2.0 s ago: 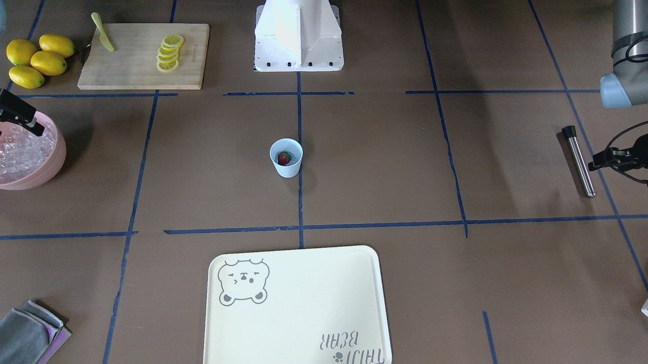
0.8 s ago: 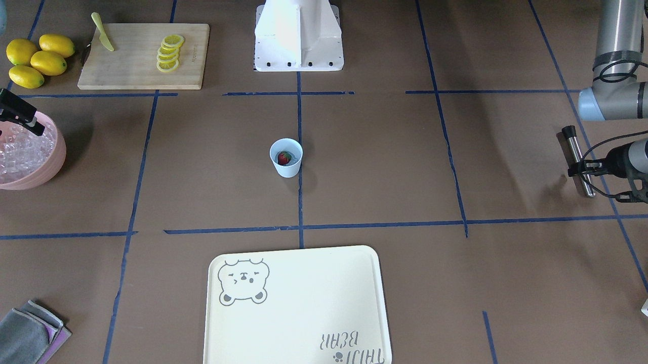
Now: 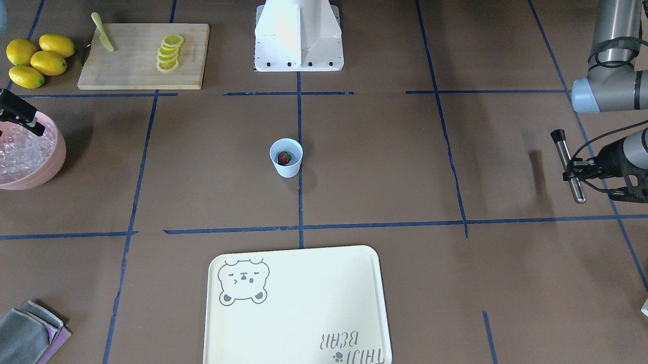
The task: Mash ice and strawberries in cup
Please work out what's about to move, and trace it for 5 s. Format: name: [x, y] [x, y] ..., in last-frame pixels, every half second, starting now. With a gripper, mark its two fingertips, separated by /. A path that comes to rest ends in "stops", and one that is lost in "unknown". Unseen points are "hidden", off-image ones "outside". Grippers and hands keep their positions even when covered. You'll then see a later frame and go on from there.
steel muddler with black tip: [568, 166] [470, 146] [378, 125] [338, 123] [298, 122] [287, 119] [285, 121] [281, 126] stops
robot's left gripper: [572, 179]/[562, 178] [484, 172]/[473, 168] [368, 139]/[358, 129] [321, 138]/[312, 126] [288, 123]/[280, 112] [284, 118]/[276, 109] [283, 121]/[274, 112] [276, 127]/[267, 119] stops

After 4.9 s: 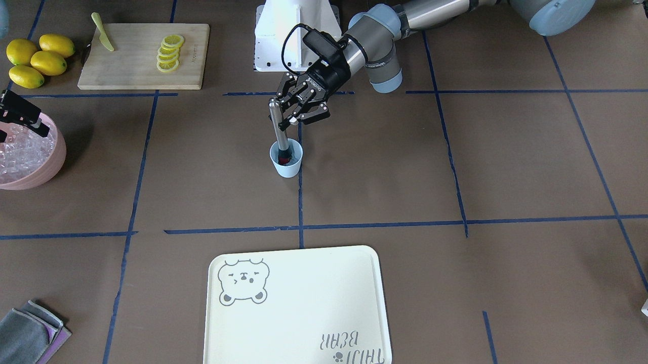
steel muddler with black tip: [279, 131] [282, 118] [284, 104] [313, 112] [373, 147] [446, 158] [523, 161] [568, 153] [576, 141] stops
robot's left gripper: [276, 128]/[268, 120] [269, 111]/[261, 103] [279, 95]/[268, 87] [315, 108]/[302, 102] [387, 154]/[373, 150] [480, 188]/[466, 184] [549, 183]/[535, 180] [579, 157]/[567, 156] [584, 152]/[572, 153] stops

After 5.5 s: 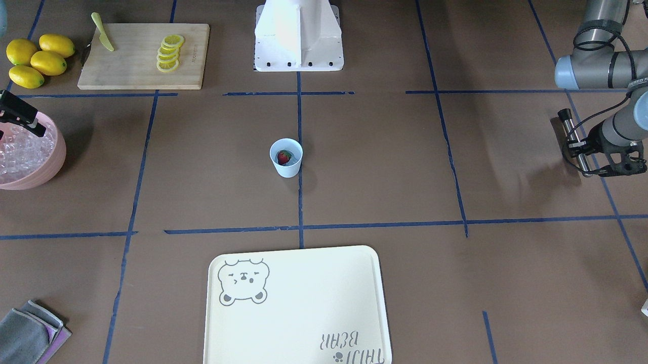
robot's left gripper: [582, 153]/[571, 154] [581, 153]/[571, 154] [587, 152]/[566, 154] [596, 147]/[562, 149] [615, 128]/[578, 129] outside/[631, 108] outside outside outside outside/[646, 99] outside/[647, 98]
robot's right gripper: [44, 135]/[4, 140] [44, 136]/[4, 140] [44, 135]/[5, 139] [44, 135]/[5, 139] [42, 135]/[3, 139] [7, 133]/outside outside outside outside outside outside

